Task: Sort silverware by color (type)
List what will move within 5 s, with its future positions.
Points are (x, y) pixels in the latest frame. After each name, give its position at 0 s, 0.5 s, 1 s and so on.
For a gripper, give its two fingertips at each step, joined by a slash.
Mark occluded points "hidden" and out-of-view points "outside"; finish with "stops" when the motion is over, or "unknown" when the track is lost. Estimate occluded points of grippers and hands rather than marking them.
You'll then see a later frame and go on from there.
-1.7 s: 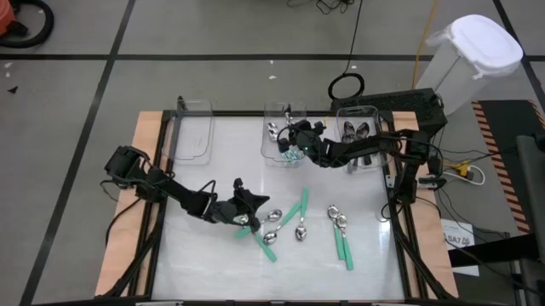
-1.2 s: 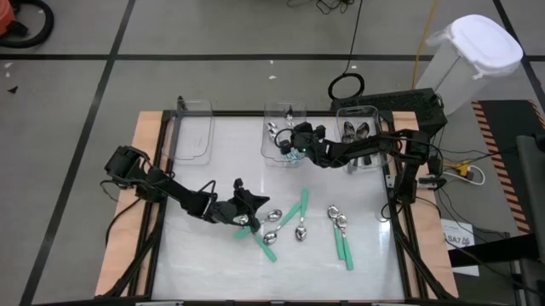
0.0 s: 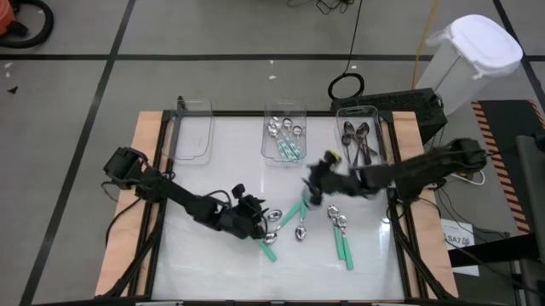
green-handled spoon: (259, 224) (259, 224) (259, 223) (259, 221) (260, 220) (277, 217) (298, 214) (319, 231) (331, 239) (331, 233) (329, 211)
robot's left gripper: (266, 201)/(269, 208) (261, 223)/(264, 231) (256, 221)/(260, 229) (257, 213)/(260, 221) (259, 212)/(262, 218) (267, 213)/(268, 215) (295, 210)/(296, 212) (314, 223)/(315, 225) (330, 236)/(331, 238) (327, 235)/(328, 240) (311, 217)/(318, 229)
robot's right gripper: (301, 178)/(305, 167) (316, 220)/(316, 208) (315, 223)/(315, 211) (316, 223)/(315, 211) (316, 223)/(315, 211) (315, 224)/(315, 211) (304, 231)/(304, 218) (306, 251)/(301, 236) (307, 253)/(302, 239) (304, 245)/(302, 240) (310, 201)/(312, 197)

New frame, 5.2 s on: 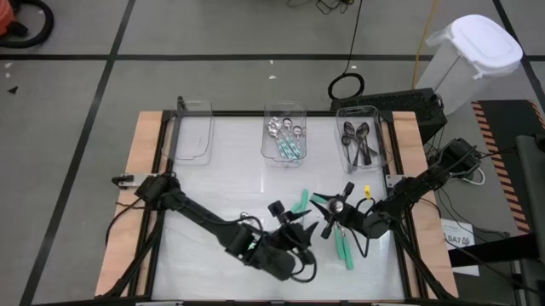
green-handled spoon: (328, 202) (326, 206) (324, 207) (319, 209) (315, 212) hidden hidden (308, 215) (309, 215) (306, 217) (310, 207)
robot's left gripper: (312, 208)/(319, 220) (315, 198)/(322, 208) (318, 199)/(320, 204) (317, 199)/(318, 201) (318, 202)/(319, 202) (315, 204)/(315, 204) (299, 209)/(299, 209) (296, 214)/(296, 214) (297, 214)/(297, 214) (300, 214)/(300, 214) (296, 215)/(296, 215)
robot's right gripper: (311, 199)/(313, 194) (310, 201)/(312, 196) (310, 201)/(312, 196) (310, 201)/(313, 195) (310, 202)/(316, 191) (311, 201)/(316, 193) (314, 212)/(315, 207) (314, 222)/(315, 214) (313, 224)/(315, 215) (313, 219)/(314, 216) (314, 211)/(314, 208)

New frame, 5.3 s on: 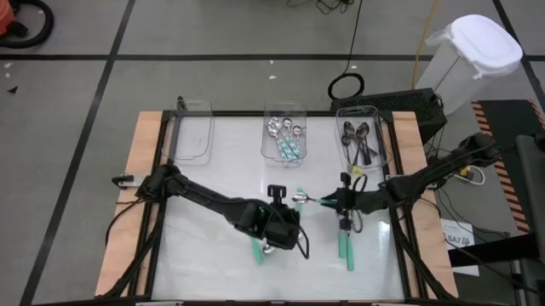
green-handled spoon: (314, 200) (320, 214) (322, 223) (322, 225) (321, 226) (320, 222) (311, 210) (297, 194) (277, 175) (236, 140) hidden
robot's left gripper: (289, 209)/(289, 209) (311, 225)/(311, 225) (322, 221)/(322, 226) (323, 216)/(322, 232) (329, 218)/(327, 235) (328, 222)/(328, 225) (326, 215)/(326, 217) (315, 201)/(316, 203) (273, 182)/(274, 184) (227, 153)/(229, 154) (196, 133)/(198, 134)
robot's right gripper: (321, 203)/(321, 200) (323, 216)/(321, 213) (321, 228)/(319, 224) (319, 228)/(317, 225) (319, 229)/(316, 226) (320, 230)/(316, 224) (319, 219)/(315, 212) (328, 209)/(325, 203) (329, 198)/(328, 192) stops

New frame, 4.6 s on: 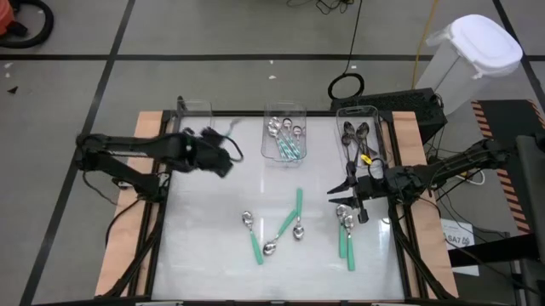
green-handled spoon: (228, 133) hidden hidden hidden (186, 141) stops
robot's left gripper: (217, 147)/(219, 148) (192, 135)/(194, 136) (186, 144)/(187, 145) (183, 143)/(187, 143) (187, 143)/(191, 144) (216, 159)/(220, 161) (247, 210)/(250, 212) (246, 229)/(250, 231) (256, 240)/(260, 242) (249, 238)/(253, 240) (248, 240)/(253, 242)

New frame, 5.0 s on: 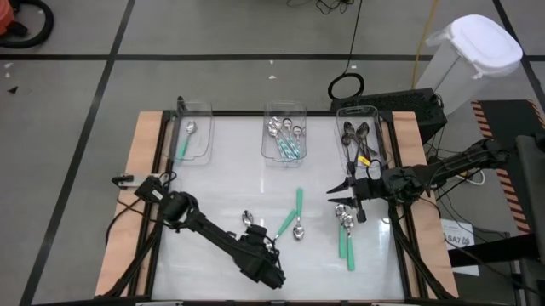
green-handled spoon: (253, 237) (253, 237) (253, 237) (255, 237) (265, 230) (280, 211) (278, 177) (237, 147) (209, 133) (200, 126) (193, 125)
robot's left gripper: (248, 240)/(253, 241) (241, 240)/(255, 243) (245, 238)/(259, 240) (250, 237)/(255, 238) (252, 233)/(254, 234) (275, 209)/(276, 211) (277, 175)/(278, 177) (232, 151)/(233, 153) (210, 136)/(212, 137) (200, 126)/(201, 127) (192, 125)/(194, 125)

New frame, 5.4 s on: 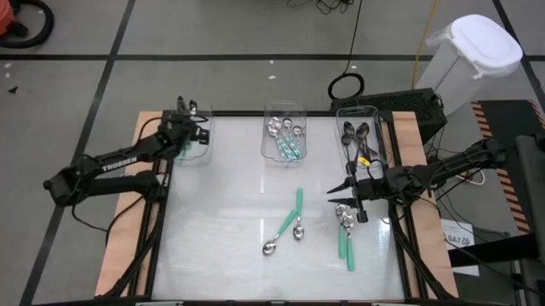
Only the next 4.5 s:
green-handled spoon: (192, 126) (196, 132) (198, 135) stops
robot's left gripper: (191, 126)/(193, 126) (195, 134)/(198, 134) (194, 135)/(198, 135) (197, 127)/(205, 129) (213, 133)/(220, 139) (226, 155)/(233, 161) (240, 168)/(246, 175) (245, 173)/(251, 180) stops
robot's right gripper: (328, 200)/(327, 194) (328, 201)/(327, 195) (328, 201)/(327, 195) (328, 201)/(327, 195) (325, 197)/(324, 191) (319, 202)/(319, 196) (311, 208)/(309, 199) (307, 213)/(303, 204) (300, 211)/(294, 204) (301, 208)/(295, 202)

